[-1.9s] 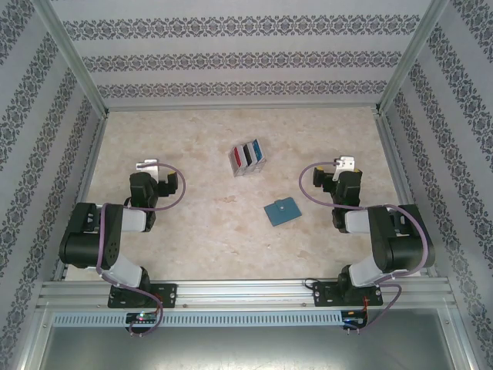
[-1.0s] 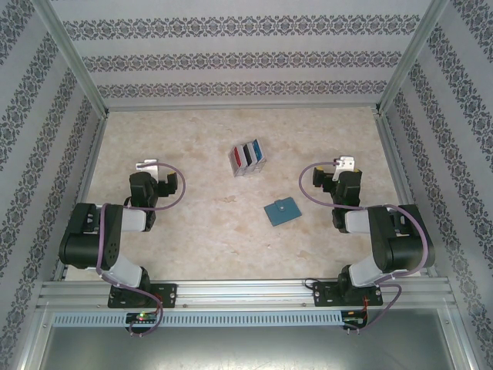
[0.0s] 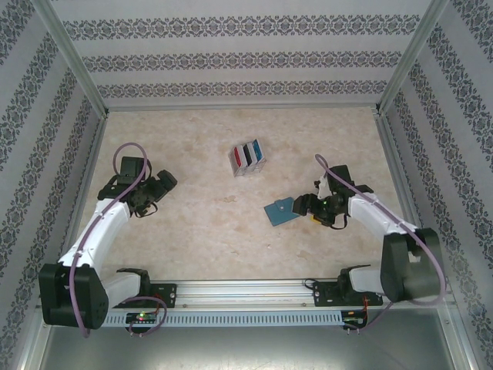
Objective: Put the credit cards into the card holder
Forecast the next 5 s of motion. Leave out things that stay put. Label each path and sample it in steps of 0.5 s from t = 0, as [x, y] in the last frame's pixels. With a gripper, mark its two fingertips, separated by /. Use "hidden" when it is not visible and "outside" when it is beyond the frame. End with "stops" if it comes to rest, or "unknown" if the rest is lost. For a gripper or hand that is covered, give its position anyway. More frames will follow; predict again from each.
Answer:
teal card holder wallet: [283, 211] [282, 211] [281, 211] [273, 211] [260, 211] [250, 210] [243, 209] stops
robot's left gripper: [151, 202]/[172, 184] [158, 213]/[179, 195] [161, 221]/[181, 203] [174, 214]/[193, 195] [185, 215]/[204, 197] [193, 215]/[211, 199] [206, 226]/[225, 210] [218, 214]/[233, 204] [226, 214]/[237, 207] [234, 210]/[236, 209] [234, 214]/[234, 214]
robot's right gripper: [295, 211]/[310, 218] [289, 206]/[302, 213] [265, 218]/[276, 220] [292, 198]/[306, 203] [256, 230]/[266, 230] [264, 208]/[278, 208] [242, 227]/[250, 225] [255, 209]/[265, 209] [249, 216]/[256, 215] [249, 213]/[255, 213] [268, 170]/[280, 170]

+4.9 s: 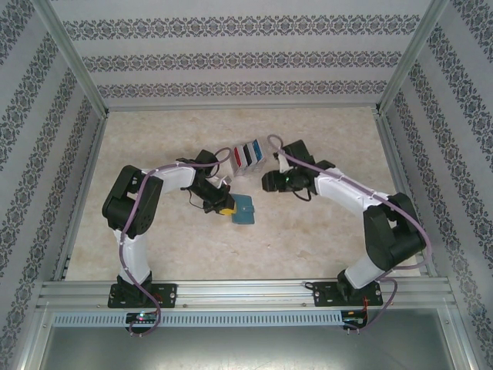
teal card holder wallet: [243, 209] [243, 214] [246, 212] [250, 209] [257, 212] [256, 216] [255, 215] [257, 214] [258, 214] [257, 214] [258, 203]
robot's left gripper: [235, 213]/[235, 213] [235, 217]/[235, 217] [241, 206]/[241, 206] [245, 205]/[245, 205] [242, 213]/[244, 211] [234, 221]/[248, 211] [235, 217]/[249, 207] [237, 213]/[248, 206] [235, 212]/[245, 206] [240, 209]/[241, 209] [241, 197]/[242, 197]
robot's right gripper: [266, 185]/[278, 184] [254, 196]/[264, 195] [247, 211]/[256, 210] [255, 204]/[260, 203] [268, 205]/[269, 205] [267, 208]/[268, 208] [255, 203]/[255, 203] [254, 199]/[254, 199] [270, 210]/[270, 210] [270, 209]/[275, 209] [249, 197]/[259, 195]

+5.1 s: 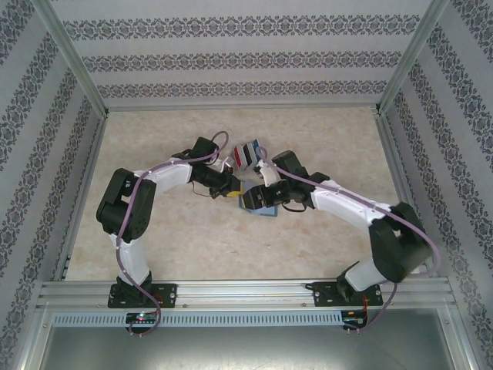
teal card holder wallet: [258, 200] [259, 204] [259, 205] [258, 207] [256, 210] [255, 211] [252, 215] [251, 212] [248, 209] stops
robot's left gripper: [243, 193]/[243, 193] [244, 196]/[244, 196] [242, 200]/[243, 200] [245, 198]/[245, 198] [242, 202]/[243, 201] [229, 214]/[238, 210] [230, 221]/[230, 221] [228, 217]/[228, 217] [226, 214]/[226, 214] stops
robot's right gripper: [244, 202]/[255, 199] [248, 203]/[258, 203] [252, 200]/[266, 199] [250, 206]/[264, 204] [270, 205]/[284, 205] [268, 191]/[279, 191] [259, 158]/[269, 159] [257, 142]/[268, 144] [253, 146]/[263, 148] stops

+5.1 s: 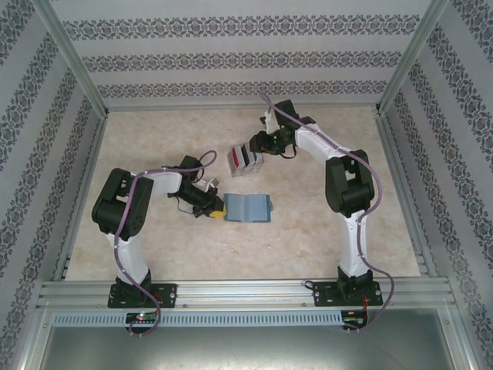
robot's right gripper: [251, 150]/[259, 151] [249, 152]/[254, 153] [247, 151]/[253, 152] [248, 151]/[251, 151] [251, 150]/[251, 150] [255, 152]/[260, 153] [247, 144]/[259, 142] [253, 151]/[266, 149] [254, 151]/[267, 150] [257, 153]/[270, 150] [262, 152]/[274, 148]

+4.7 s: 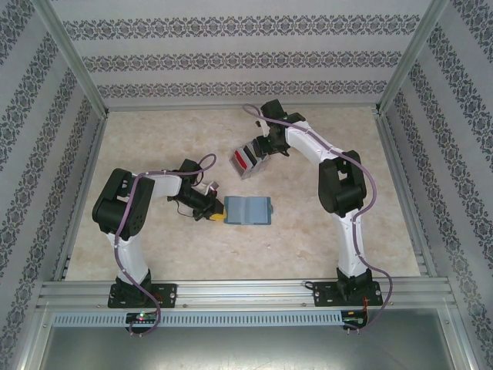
robot's left gripper: [225, 217]/[225, 217] [225, 217]/[225, 217] [225, 217]/[225, 217] [225, 218]/[225, 218] [222, 217]/[223, 216] [219, 215]/[228, 209] [215, 199]/[228, 191] [212, 182]/[227, 175] [212, 191]/[233, 188] [231, 152]/[249, 146] [241, 142]/[253, 135]
robot's right gripper: [261, 152]/[273, 149] [263, 151]/[275, 147] [265, 150]/[275, 146] [267, 149]/[279, 144] [270, 146]/[279, 143] [274, 140]/[284, 138] [281, 147]/[291, 147] [295, 149]/[306, 150] [291, 154]/[304, 159] [287, 153]/[298, 167] [279, 138]/[283, 157]

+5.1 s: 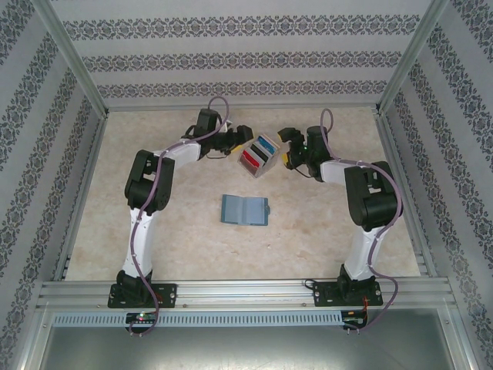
clear rack with credit cards: [259, 155] [263, 161] [278, 166] [277, 166] [277, 166] [263, 160] [263, 160] [263, 160] [263, 160] [266, 160] [270, 159]
robot's left gripper: [242, 145]/[254, 137] [249, 156]/[261, 148] [267, 172]/[280, 165] [259, 152]/[276, 150] [252, 157]/[268, 154] [237, 174]/[252, 168] [204, 163]/[220, 154] [189, 176]/[207, 167] [183, 182]/[202, 173] stops
robot's right gripper: [279, 135]/[282, 154] [275, 129]/[278, 147] [270, 118]/[275, 134] [292, 138]/[302, 153] [283, 151]/[292, 166] [261, 138]/[272, 148] [255, 145]/[274, 148] [255, 157]/[273, 157] [248, 153]/[266, 151] [251, 158]/[270, 153] [264, 153]/[283, 147]

